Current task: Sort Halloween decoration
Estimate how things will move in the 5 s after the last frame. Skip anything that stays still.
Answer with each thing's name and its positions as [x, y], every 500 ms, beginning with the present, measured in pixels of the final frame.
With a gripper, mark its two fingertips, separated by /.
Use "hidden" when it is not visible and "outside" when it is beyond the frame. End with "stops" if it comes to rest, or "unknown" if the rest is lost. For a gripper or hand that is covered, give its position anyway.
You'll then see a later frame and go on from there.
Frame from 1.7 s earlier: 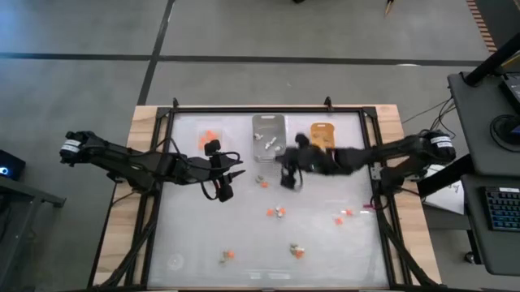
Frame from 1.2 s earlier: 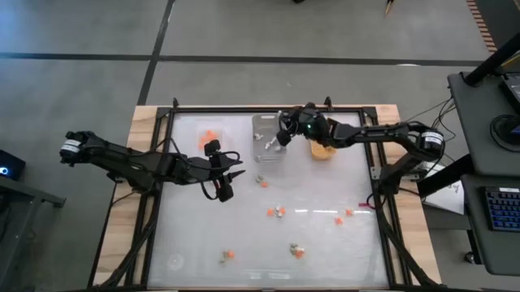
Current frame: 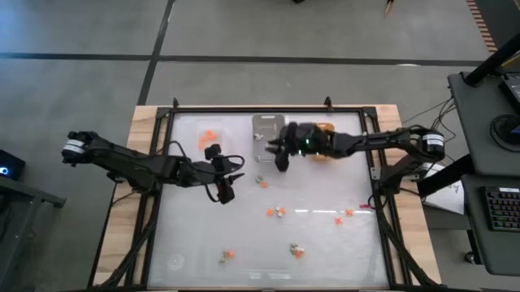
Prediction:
robot's left gripper: [241, 166]/[244, 173] [247, 191]/[247, 197] [258, 194]/[258, 200] [258, 184]/[258, 191] [256, 174]/[258, 180] stops
robot's right gripper: [265, 148]/[268, 143] [266, 183]/[267, 178] [271, 196]/[271, 192] [277, 194]/[276, 190] stops

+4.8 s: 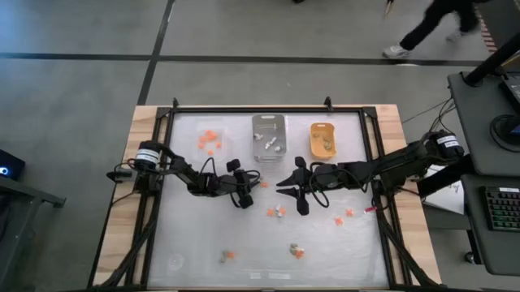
small gray-green decoration: [258, 179] [258, 179] [260, 178] [259, 177] [260, 177] [262, 177] [262, 178] [262, 174] [262, 161] hidden hidden
robot's left gripper: [258, 177]/[259, 181] [256, 178]/[257, 181] [258, 176]/[259, 180] [256, 176]/[256, 178] [258, 174]/[257, 177] [261, 176]/[261, 179] [261, 176]/[261, 180] [261, 175]/[261, 180] [250, 165]/[250, 174] [245, 164]/[246, 172] [248, 167]/[250, 175]
robot's right gripper: [277, 190]/[277, 186] [277, 190]/[277, 186] [276, 191]/[276, 187] [269, 183]/[269, 178] [263, 185]/[263, 174] [260, 182]/[260, 173] [260, 180]/[260, 176] [260, 178]/[260, 177] [272, 146]/[273, 145] [317, 135]/[318, 135] [313, 135]/[317, 133]

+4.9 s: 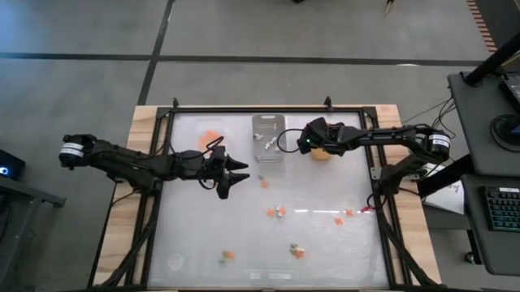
small white decoration: hidden hidden hidden hidden hidden hidden hidden hidden hidden [251, 176] [262, 179]
robot's left gripper: [248, 167]/[249, 175] [238, 174]/[241, 181] [214, 184]/[218, 192] [212, 185]/[211, 194] [211, 176]/[212, 185] [210, 177]/[211, 185] [212, 177]/[212, 184] [213, 180]/[213, 181] [221, 176]/[221, 177] [251, 176]/[251, 177] [263, 180]/[263, 180]
robot's right gripper: [313, 134]/[317, 133] [306, 137]/[310, 135] [295, 138]/[298, 136] [296, 141]/[299, 138] [295, 142]/[298, 140] [295, 143]/[298, 141] [294, 145]/[297, 143] [294, 146]/[297, 143] [289, 154]/[292, 151] [261, 186]/[261, 182] [261, 180]/[261, 173]

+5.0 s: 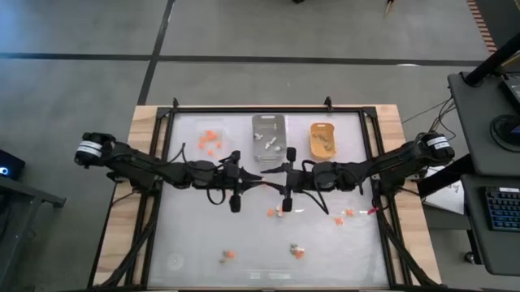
small white decoration: [262, 179] [265, 178] [262, 172] [261, 168] hidden hidden [265, 150] stops
robot's left gripper: [263, 180]/[263, 180] [265, 179]/[265, 179] [265, 178]/[265, 180] [256, 179]/[257, 188] [231, 181]/[235, 188] [215, 182]/[220, 189] [216, 183]/[222, 189] [217, 183]/[223, 189] [221, 184]/[223, 187] stops
robot's right gripper: [261, 180]/[261, 173] [261, 181]/[262, 174] [262, 177]/[262, 176] [268, 147]/[268, 146] [270, 144]/[273, 141] [267, 143]/[272, 138] [266, 146]/[271, 141] stops

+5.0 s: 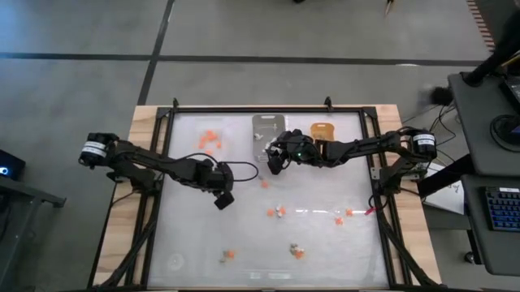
robot's left gripper: [224, 185]/[224, 185] [219, 183]/[223, 187] [219, 185]/[222, 189] [222, 188]/[222, 188] [230, 188]/[230, 188] [245, 187]/[245, 187] [250, 183]/[250, 183] [209, 145]/[209, 145] [201, 139]/[202, 140] [207, 142]/[210, 145] [228, 155]/[231, 159]
robot's right gripper: [266, 150]/[271, 144] [266, 150]/[271, 144] [266, 150]/[271, 144] [267, 150]/[271, 145] [265, 160]/[269, 153] [259, 185]/[260, 176] [259, 187]/[259, 177] [258, 185]/[259, 176] [259, 186]/[260, 177] [264, 189]/[266, 182] [277, 195]/[281, 190]

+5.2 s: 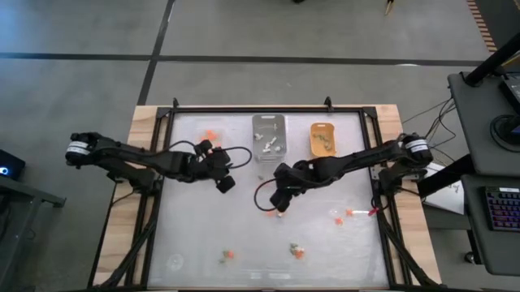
small orange pumpkin: [264, 184] hidden hidden hidden hidden hidden [222, 191] stops
robot's left gripper: [229, 159]/[232, 163] [227, 163]/[230, 168] [221, 163]/[222, 168] [222, 165]/[224, 170] [224, 165]/[226, 170] [225, 171]/[226, 177] [213, 169]/[215, 175] [212, 175]/[213, 181] [213, 187]/[215, 195] [217, 189]/[220, 198] [220, 186]/[223, 194]
robot's right gripper: [277, 195]/[281, 190] [267, 191]/[272, 186] [266, 192]/[266, 185] [266, 189]/[266, 183] [266, 187]/[266, 186] [252, 191]/[252, 191] [220, 165]/[220, 165] [223, 160]/[223, 160] [235, 171]/[235, 171] [248, 180]/[248, 180] [252, 184]/[252, 184]

